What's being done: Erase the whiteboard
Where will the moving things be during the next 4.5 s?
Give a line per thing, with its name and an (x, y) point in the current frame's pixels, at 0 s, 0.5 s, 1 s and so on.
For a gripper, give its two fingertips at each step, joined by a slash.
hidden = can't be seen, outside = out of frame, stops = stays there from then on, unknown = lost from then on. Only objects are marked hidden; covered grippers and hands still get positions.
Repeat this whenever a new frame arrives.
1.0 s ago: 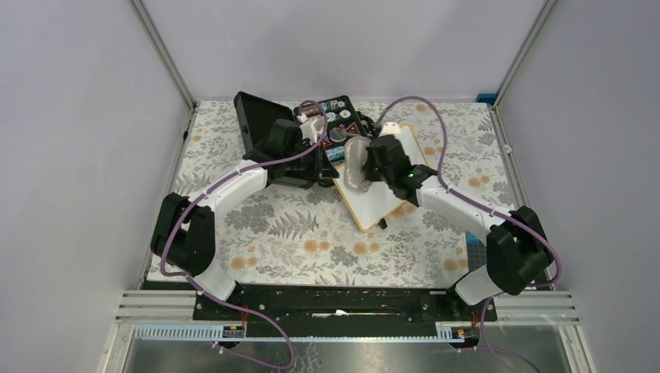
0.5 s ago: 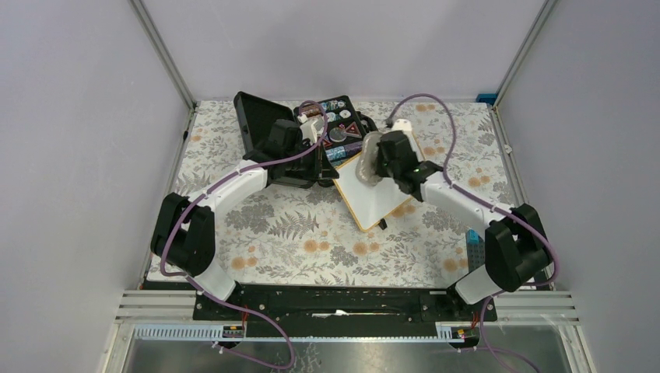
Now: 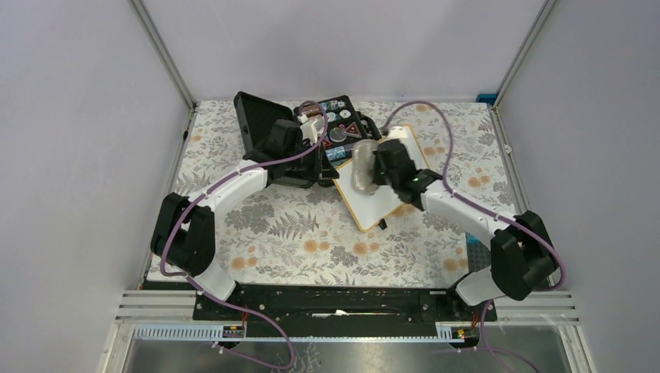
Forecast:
silver-grey sponge: (364, 166) (375, 160) (372, 170) (409, 176) (404, 175) (394, 173) (412, 196) (429, 219) (436, 227) (437, 227)
robot's left gripper: (336, 175)/(338, 175) (336, 175)/(337, 175) (336, 175)/(338, 175) (336, 174)/(338, 174) (335, 173)/(336, 173) (335, 173)/(337, 173) (327, 166)/(338, 167) (314, 156)/(328, 158) (306, 150)/(321, 152) (294, 145)/(315, 148)
robot's right gripper: (375, 170)/(375, 170) (372, 164)/(372, 164) (396, 173)/(396, 173) (412, 183)/(412, 183) (398, 211)/(398, 211) (402, 179)/(402, 179) (393, 214)/(393, 214) (441, 225)/(441, 225) (434, 222)/(446, 230) (438, 195)/(465, 205)

